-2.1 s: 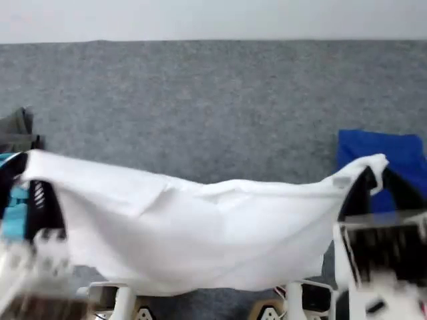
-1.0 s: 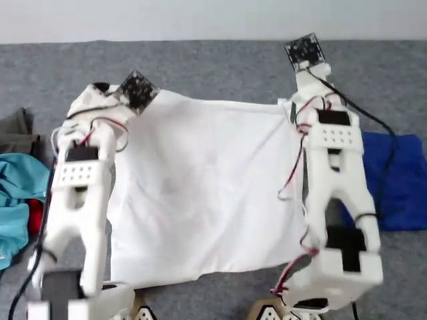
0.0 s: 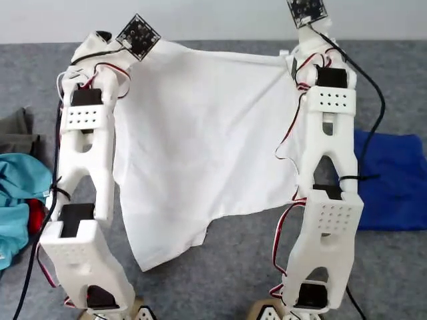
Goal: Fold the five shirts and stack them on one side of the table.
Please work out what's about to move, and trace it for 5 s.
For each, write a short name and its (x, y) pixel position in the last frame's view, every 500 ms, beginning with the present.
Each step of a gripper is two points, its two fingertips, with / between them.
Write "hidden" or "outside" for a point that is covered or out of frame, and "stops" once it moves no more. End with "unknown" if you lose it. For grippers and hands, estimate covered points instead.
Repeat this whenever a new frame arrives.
white printed T-shirt: (202, 143) (199, 160) (203, 177) (205, 183) (206, 187) stops
left gripper: (110, 34)/(113, 42) (113, 78)/(117, 84) (127, 145)/(131, 149) (132, 184)/(136, 188) (132, 216)/(137, 219) (129, 222)/(141, 225) (124, 209)/(145, 212) (128, 211)/(147, 216) (125, 235)/(142, 241) (70, 234)/(88, 231) (9, 238)/(26, 227)
right gripper: (292, 55)/(300, 53) (289, 90)/(297, 88) (293, 131)/(300, 130) (299, 154)/(306, 153) (306, 172)/(313, 171) (310, 176)/(322, 177) (306, 165)/(325, 168) (290, 153)/(308, 153) (283, 165)/(301, 162) (249, 175)/(265, 168) (171, 219)/(182, 204)

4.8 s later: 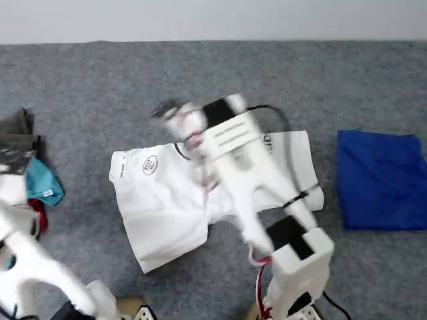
white printed T-shirt: (207, 188) (207, 188) (207, 188) (207, 189) (208, 189) (214, 182) (214, 181) stops
left gripper: (15, 236)/(32, 225) (7, 239)/(22, 229) stops
right gripper: (202, 187)/(216, 173) (152, 247)/(160, 230) (145, 266)/(153, 249) (145, 267)/(151, 253) (147, 252)/(150, 246) (146, 210)/(150, 205) (144, 208)/(148, 203) (141, 206)/(145, 200) (141, 199)/(145, 194) (154, 177)/(158, 172) (154, 177)/(161, 169)

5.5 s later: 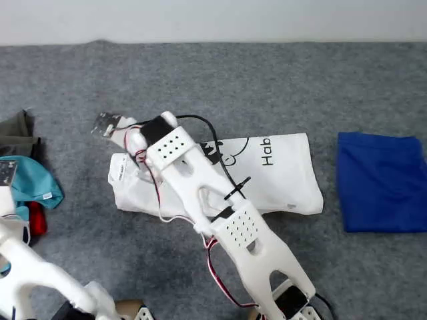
white printed T-shirt: (216, 179) (216, 179) (217, 179) (218, 179) (218, 179) (218, 179) (218, 179) (215, 179) (195, 179) (177, 177) (169, 178)
left gripper: (8, 242)/(24, 232) (8, 242)/(24, 232) (8, 242)/(24, 232) (8, 242)/(24, 232) (7, 242)/(21, 233) (7, 242)/(21, 233) (7, 242)/(21, 233) (9, 238)/(25, 229) (22, 231)/(39, 221) (20, 231)/(37, 221) (17, 232)/(34, 222)
right gripper: (151, 184)/(161, 172) (177, 198)/(189, 188) (187, 200)/(199, 191) (200, 172)/(215, 164) (262, 175)/(280, 171) (278, 176)/(298, 174) (294, 179)/(301, 179) (282, 180)/(289, 179) (225, 153)/(232, 151) (174, 158)/(180, 154) (138, 165)/(143, 160)

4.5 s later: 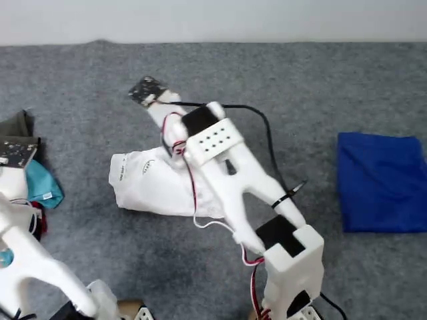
white printed T-shirt: (177, 177) (169, 178) (163, 179) (163, 179) (164, 180) (164, 181) (163, 184) stops
right gripper: (174, 158)/(180, 154) (138, 165)/(143, 160) (111, 171)/(115, 166) (118, 172)/(122, 167) (125, 173)/(129, 168) (128, 194)/(133, 189) (128, 189)/(134, 182) (130, 179)/(139, 169) (135, 182)/(146, 171) (140, 186)/(153, 174) (166, 168)/(182, 158)

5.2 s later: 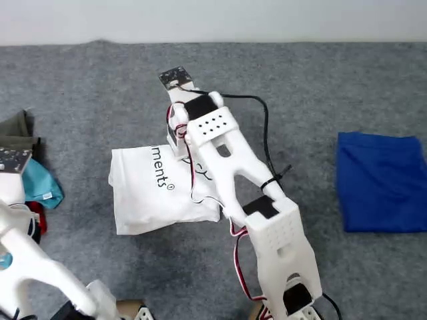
white printed T-shirt: (163, 186) (163, 187) (165, 191) (225, 171) (211, 161) stops
right gripper: (179, 159)/(196, 151) (183, 169)/(196, 163) (192, 178)/(199, 175) (251, 144)/(257, 140) (205, 133)/(209, 127) (190, 145)/(198, 137) (176, 157)/(188, 147) (169, 162)/(182, 152) (174, 156)/(182, 150) (180, 161)/(189, 155) (189, 173)/(201, 165)

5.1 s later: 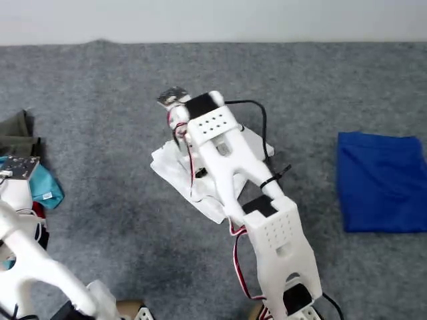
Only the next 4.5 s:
right gripper: (190, 175)/(204, 167) (155, 174)/(168, 163) (157, 173)/(165, 166) (156, 153)/(162, 148) (154, 148)/(164, 140) (174, 163)/(187, 154) (195, 176)/(209, 168) (196, 176)/(211, 168) (203, 163)/(221, 163) (204, 147)/(222, 155)

